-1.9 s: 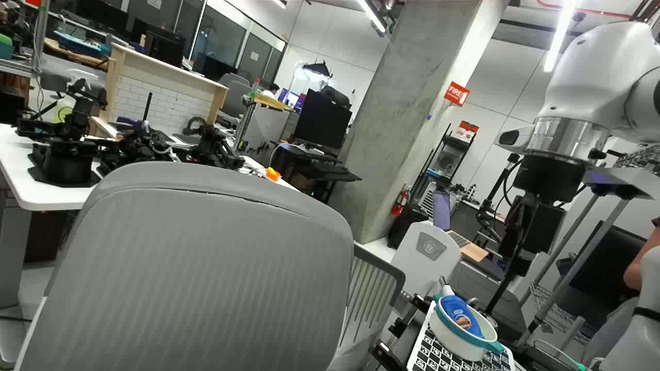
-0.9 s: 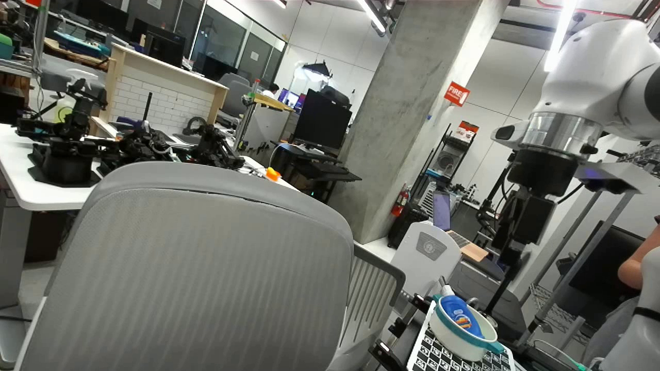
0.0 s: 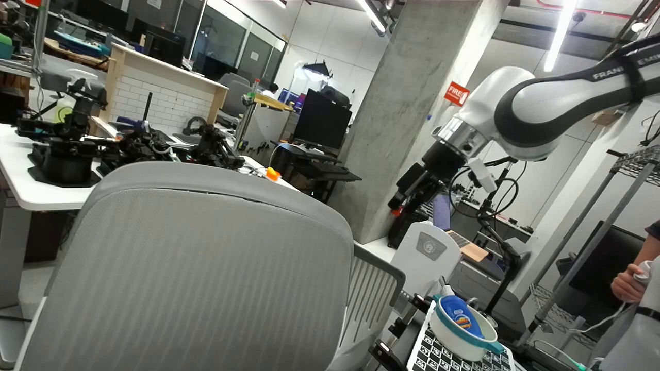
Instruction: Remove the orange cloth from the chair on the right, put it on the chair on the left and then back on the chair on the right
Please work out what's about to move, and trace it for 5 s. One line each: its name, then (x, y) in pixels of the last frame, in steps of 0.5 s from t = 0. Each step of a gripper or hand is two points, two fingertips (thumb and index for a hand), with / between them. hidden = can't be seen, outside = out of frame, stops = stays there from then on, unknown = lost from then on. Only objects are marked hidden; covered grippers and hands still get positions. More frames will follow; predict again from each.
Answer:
orange cloth: hidden hidden hidden hidden hidden hidden (323, 224) (324, 206) (324, 187) (321, 155) (313, 106)
white VR controller: (643, 276) (638, 279) (629, 281) (626, 282) (633, 271) (641, 258) (647, 249) (649, 249) (651, 249) hidden hidden
human hand: (639, 267)/(645, 275) (628, 267)/(636, 278) (615, 267)/(621, 279) (609, 269)/(617, 281) (615, 260)/(625, 272) (623, 250)/(635, 261) (630, 241)/(643, 253) (638, 238)/(648, 249) (646, 234)/(653, 246) (655, 227)/(658, 240) (658, 235)/(659, 245)
gripper: (407, 212)/(392, 208) (375, 222)/(353, 212) (359, 224)/(335, 211) (347, 226)/(324, 212) (332, 226)/(320, 219) (328, 224)/(327, 223) (350, 204)/(349, 203) (376, 174)/(374, 173) (358, 157)/(357, 155) (332, 119)/(331, 117) (331, 52)/(330, 49)

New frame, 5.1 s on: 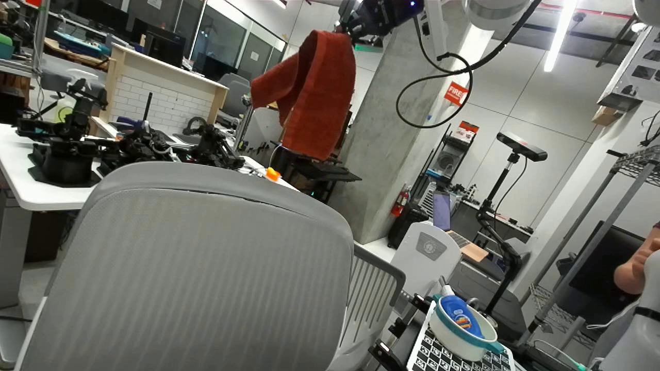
orange cloth: (311, 95) (281, 138) (270, 179) (254, 218) (236, 240) (236, 240) (236, 240) (235, 241) (252, 218) (277, 184) (302, 149)
human hand: (658, 240)/(659, 249) (641, 262)/(643, 275) (638, 273)/(641, 286) (638, 278)/(640, 291) outside outside (636, 282)/(637, 295) (635, 280)/(637, 293) (633, 265)/(636, 279) (631, 244)/(635, 259) (629, 223)/(633, 240)
gripper: (327, 47)/(326, 43) (296, 85)/(294, 83) (280, 127)/(277, 125) (265, 153)/(256, 148) (273, 156)/(244, 139) (281, 167)/(245, 148) (281, 178)/(245, 161) (268, 184)/(245, 175) (257, 180)/(254, 179) (274, 151)/(272, 150) (323, 110)/(322, 108)

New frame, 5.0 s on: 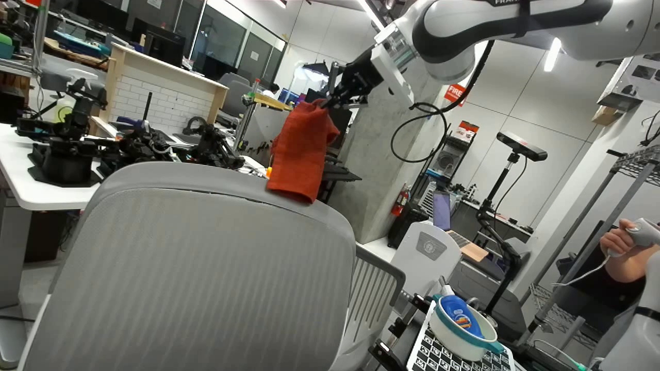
orange cloth: (302, 149) (326, 144) (314, 150) (286, 172) (291, 179) (317, 188) (337, 202) (339, 209) hidden hidden hidden
white VR controller: (639, 235) (641, 245) (648, 269) (646, 275) hidden hidden (649, 269) stops
human hand: (629, 223)/(633, 240) (629, 232)/(634, 250) (642, 252)/(646, 268) (638, 257)/(643, 274) (650, 249)/(645, 262) (648, 254)/(645, 264) (641, 253)/(646, 270) stops
gripper: (323, 110)/(322, 108) (345, 109)/(344, 107) (331, 110)/(330, 108) (302, 130)/(300, 128) (304, 145)/(303, 144) (338, 152)/(336, 151) (358, 170)/(357, 169) (359, 178)/(358, 177) (347, 171)/(346, 171) (335, 175)/(333, 174) (344, 177)/(326, 168)

